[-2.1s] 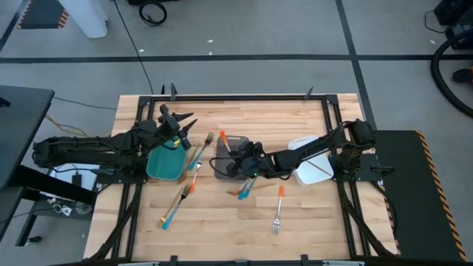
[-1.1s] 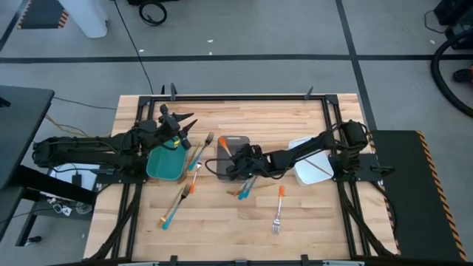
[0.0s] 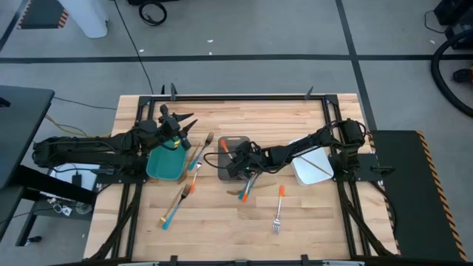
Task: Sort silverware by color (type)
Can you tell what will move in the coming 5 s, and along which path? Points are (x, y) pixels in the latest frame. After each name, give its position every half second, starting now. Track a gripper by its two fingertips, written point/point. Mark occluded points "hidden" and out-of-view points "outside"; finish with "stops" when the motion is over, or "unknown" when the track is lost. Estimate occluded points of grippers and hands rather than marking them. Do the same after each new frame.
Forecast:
robot's left gripper: (194, 114)/(197, 119) (194, 114)/(197, 119) (195, 117)/(198, 122) (201, 127)/(203, 132) (202, 136)/(204, 141) (204, 149)/(206, 154) (202, 163)/(204, 168) (199, 173)/(202, 177) (199, 172)/(201, 176) stops
robot's right gripper: (232, 160)/(234, 158) (230, 158)/(234, 155) (233, 155)/(237, 152) (244, 163)/(247, 159) (249, 166)/(252, 161) (252, 167)/(255, 162) (255, 168)/(258, 162) (255, 169)/(258, 164) (255, 170)/(257, 165) stops

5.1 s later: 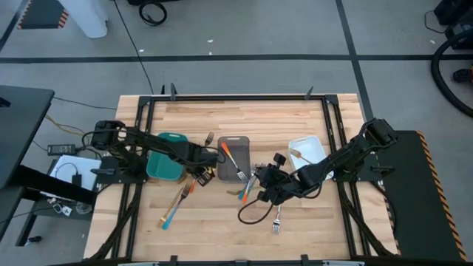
orange-handled fork: (196, 177) (193, 173) (193, 171) (193, 168) (194, 164) (204, 160) (216, 157) (222, 156) (228, 155) (233, 156) (233, 158)
robot's left gripper: (197, 171)/(199, 173) (198, 171)/(199, 172) (199, 170)/(199, 170) (200, 164)/(200, 164) (201, 154)/(201, 155) (214, 154)/(214, 154) (224, 157)/(224, 158) (234, 157)/(233, 157) (232, 155)/(232, 156) (233, 156)/(233, 157) (233, 161)/(233, 161)

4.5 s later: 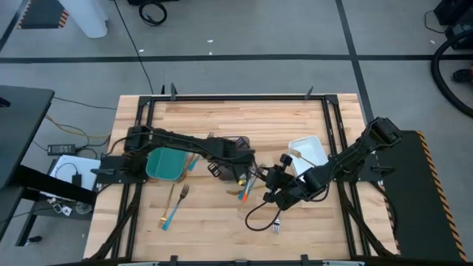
orange-handled fork: (233, 156) (233, 158) (233, 160) (232, 163) stops
robot's left gripper: (233, 156)/(233, 157) (233, 161)/(233, 161) (236, 162)/(235, 162) (237, 160)/(233, 164) (234, 150)/(230, 154) (220, 151)/(218, 157) (209, 153)/(207, 159) (204, 152)/(203, 158) (203, 148)/(203, 153) stops

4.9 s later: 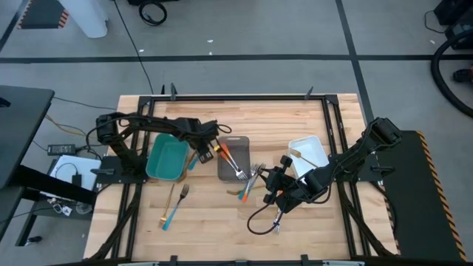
blue-handled fork: (201, 151) (201, 151) (201, 151) (201, 150) (202, 145) (201, 142) (188, 142) (171, 146) (164, 148) (161, 150) (159, 152)
gold fork: (190, 163) (188, 161) (187, 159) (186, 157) (186, 153) stops
robot's left gripper: (202, 147)/(205, 151) (203, 149)/(205, 152) (204, 150)/(205, 152) (205, 151)/(205, 151) (207, 145)/(207, 145) (205, 141)/(205, 142) (192, 141)/(193, 142) (170, 149)/(170, 149) (161, 151)/(162, 151) stops
robot's right gripper: (259, 174)/(261, 169) (260, 174)/(261, 169) (260, 174)/(261, 170) (259, 174)/(261, 170) (259, 174)/(261, 170) (258, 174)/(260, 170) (258, 175)/(260, 170) (258, 172)/(260, 168) (255, 166)/(257, 162) (251, 166)/(253, 162) (252, 169)/(254, 165)

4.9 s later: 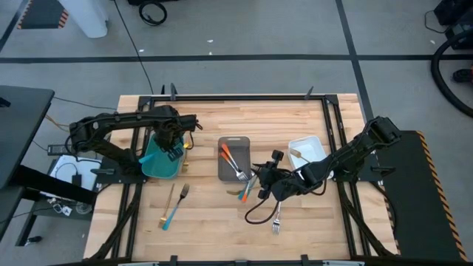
blue-handled fork: (158, 151) (160, 152) (162, 152) (165, 153) (168, 154) (171, 156) (173, 157) (173, 157) (170, 157) stops
gold fork: (186, 151) (186, 151) (186, 151) (187, 151) (188, 151) (189, 151) (191, 151) (192, 151) stops
robot's left gripper: (163, 149)/(164, 150) (165, 153)/(165, 153) (173, 151)/(173, 152) (172, 150)/(175, 153) (175, 156)/(180, 160) (182, 156)/(187, 160) (193, 149)/(197, 153) (200, 155)/(203, 159) (190, 155)/(194, 159) stops
robot's right gripper: (252, 168)/(254, 164) (252, 170)/(253, 166) (252, 170)/(253, 166) (252, 171)/(253, 166) (251, 172)/(253, 167) (251, 172)/(253, 167) (251, 173)/(252, 168) (253, 174)/(253, 170) (253, 179)/(254, 174) stops

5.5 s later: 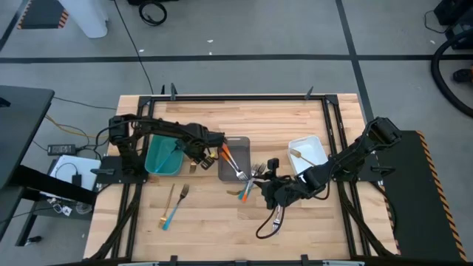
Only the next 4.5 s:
gold fork: (196, 151) (199, 151) (207, 142) (220, 132) (233, 129) (241, 140) (248, 143) (253, 144) (256, 146) (258, 147)
robot's left gripper: (194, 159)/(197, 162) (195, 159)/(196, 159) (200, 147)/(201, 147) (212, 127)/(212, 128) (229, 125)/(229, 126) (236, 133)/(236, 134) (247, 136)/(246, 136) (252, 135)/(252, 135) stops
robot's right gripper: (254, 181)/(254, 177) (254, 181)/(254, 177) (253, 180)/(253, 176) (248, 161)/(249, 157) (258, 154)/(260, 149) (254, 152)/(257, 147) (253, 149)/(256, 144) (247, 148)/(251, 143) stops

